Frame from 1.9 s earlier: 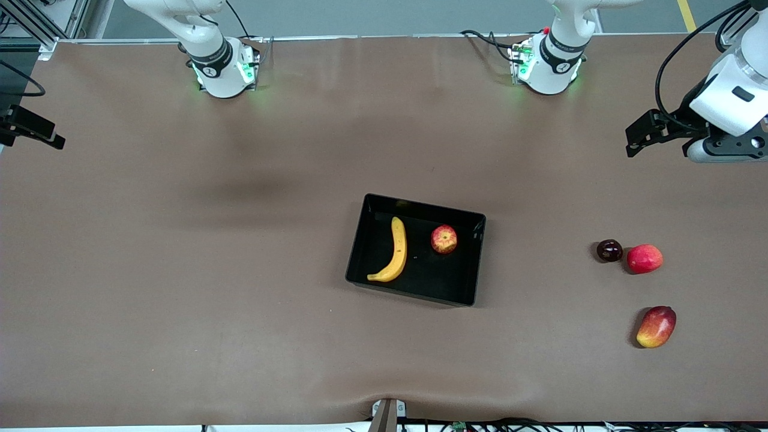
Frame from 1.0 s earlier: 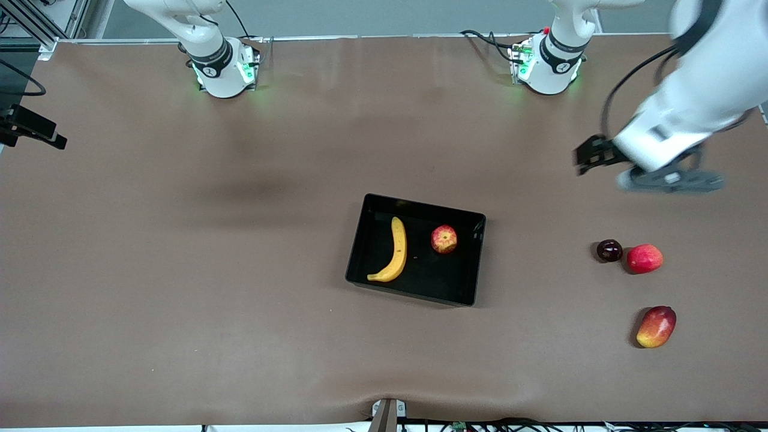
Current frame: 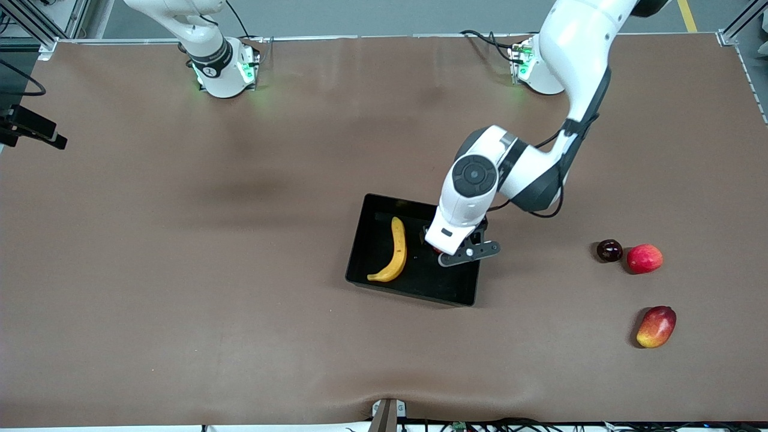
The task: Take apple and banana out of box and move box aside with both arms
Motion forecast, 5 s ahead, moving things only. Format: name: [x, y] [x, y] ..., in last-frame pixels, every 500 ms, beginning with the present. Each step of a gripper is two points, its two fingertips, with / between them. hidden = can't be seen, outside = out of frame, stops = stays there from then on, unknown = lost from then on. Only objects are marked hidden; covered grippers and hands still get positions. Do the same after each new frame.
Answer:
red-yellow apple: [444, 239] hidden hidden [464, 253] [504, 262] [549, 272] [566, 277] [572, 281] stops
robot's left gripper: [433, 242]/[467, 234] [427, 244]/[459, 236] [430, 245]/[452, 239] [436, 249]/[459, 243] [497, 269]/[523, 262] [539, 276]/[563, 270] [560, 284]/[582, 278] [557, 289]/[590, 281] [506, 271]/[543, 267] [416, 239]/[451, 240] [394, 241]/[427, 244]

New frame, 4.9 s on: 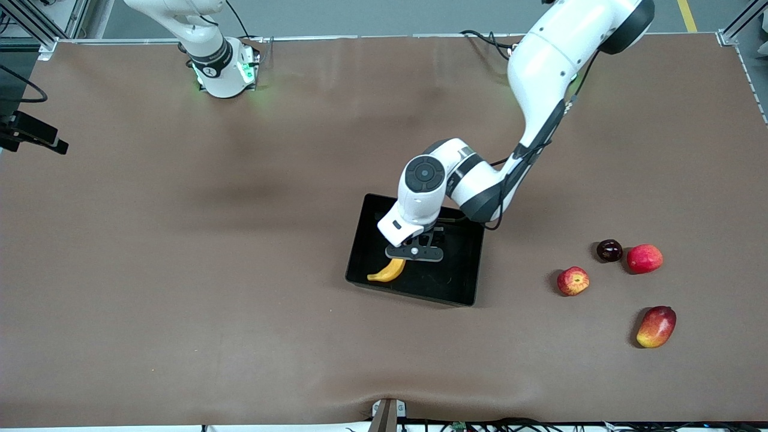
yellow banana: [394, 253] [394, 253] [394, 254] [396, 263] [427, 280] [495, 298] [586, 305] [599, 306] stops
black box: [416, 250] [416, 250] [416, 250] [416, 253] [415, 257] [415, 257] [415, 257] [415, 257] [415, 257] [409, 258] [395, 261]
robot's left gripper: [395, 240]/[429, 243] [388, 245]/[419, 247] [396, 248]/[409, 249] [396, 258]/[408, 258] [416, 274]/[429, 274] [494, 288]/[509, 289] [592, 300]/[606, 303] [610, 306]/[623, 309] [605, 303]/[617, 305] [599, 302]/[630, 308] [618, 309]/[659, 314]
robot's right gripper: [20, 147]/[65, 149] [23, 154]/[67, 156] [19, 161]/[64, 164] [25, 168]/[69, 170] [45, 184]/[86, 186] [137, 190]/[175, 193] [224, 210]/[262, 209] [302, 229]/[337, 229] [334, 240]/[365, 242] [352, 244]/[363, 245] [349, 247]/[351, 247]

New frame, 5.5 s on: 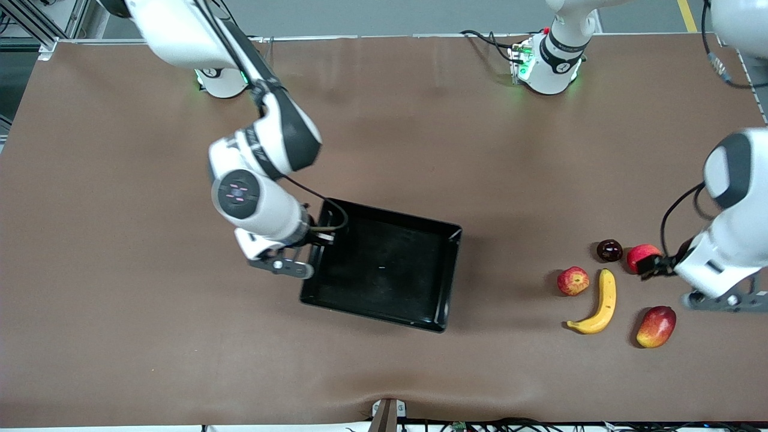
black box: [382, 264] [304, 262] [232, 257] [184, 242] [182, 235] stops
robot's left gripper: [645, 277]/[693, 278] [654, 221]/[710, 222] [648, 163]/[704, 165] [646, 138]/[702, 139] [653, 135]/[708, 135] [652, 138]/[707, 138] [656, 138]/[711, 138] [658, 138]/[714, 137] stops
robot's right gripper: [317, 242]/[319, 242] [244, 240]/[246, 241] [165, 247]/[167, 247] [125, 238]/[127, 238] [129, 230]/[130, 230] [119, 234]/[133, 233] [49, 253]/[87, 243] [56, 239]/[102, 234] [30, 159]/[79, 164] [47, 146]/[94, 151] [32, 148]/[81, 153]

